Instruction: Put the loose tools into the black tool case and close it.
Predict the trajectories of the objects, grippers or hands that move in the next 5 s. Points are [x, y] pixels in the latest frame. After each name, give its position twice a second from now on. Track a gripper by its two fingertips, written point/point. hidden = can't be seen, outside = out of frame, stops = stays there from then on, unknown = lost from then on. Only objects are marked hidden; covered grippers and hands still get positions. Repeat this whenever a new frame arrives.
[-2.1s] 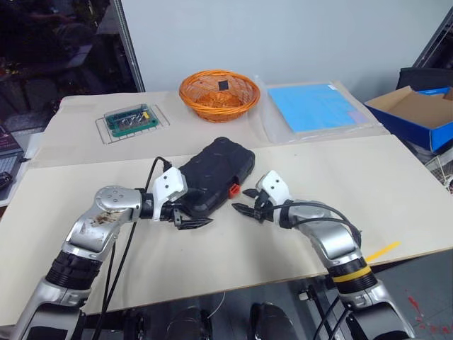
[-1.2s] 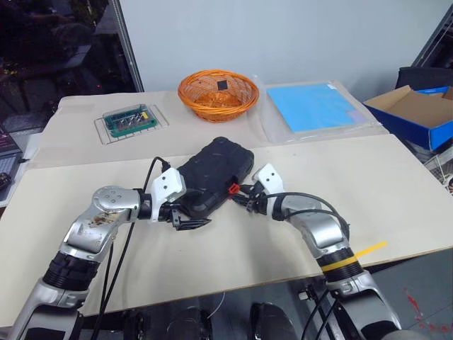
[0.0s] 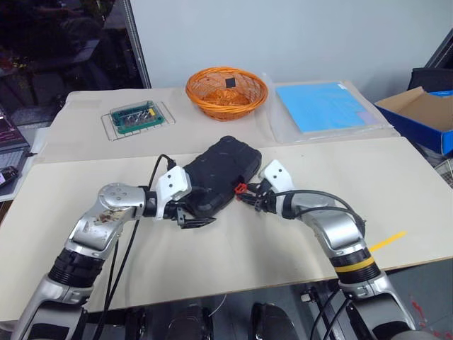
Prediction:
black tool case with red latch: [218, 175] [217, 175] [216, 175] [216, 175] [216, 175] [215, 175] [215, 175] [213, 175] [210, 175] stops
right gripper: [236, 195]/[244, 186] [235, 194]/[243, 185] [232, 192]/[242, 179] [229, 197]/[243, 179] [230, 204]/[245, 188] [232, 199]/[243, 188] [233, 195]/[241, 187] [232, 193]/[240, 185] [229, 191]/[238, 182] [226, 194]/[237, 180] [223, 199]/[239, 181]

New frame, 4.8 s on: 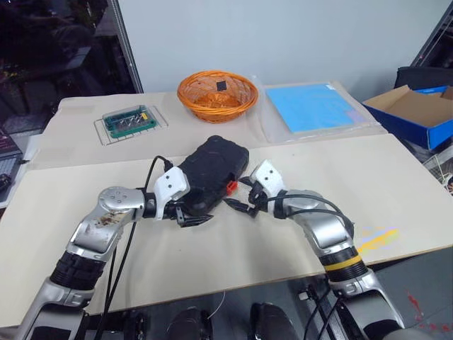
right gripper: [223, 199]/[238, 179] [224, 198]/[240, 183] [224, 196]/[236, 185] [224, 193]/[233, 186] [228, 193]/[236, 185] [230, 194]/[238, 184] [227, 195]/[238, 178] [232, 186]/[238, 177] [235, 179]/[239, 176] [233, 179]/[237, 176] [229, 178]/[233, 175]

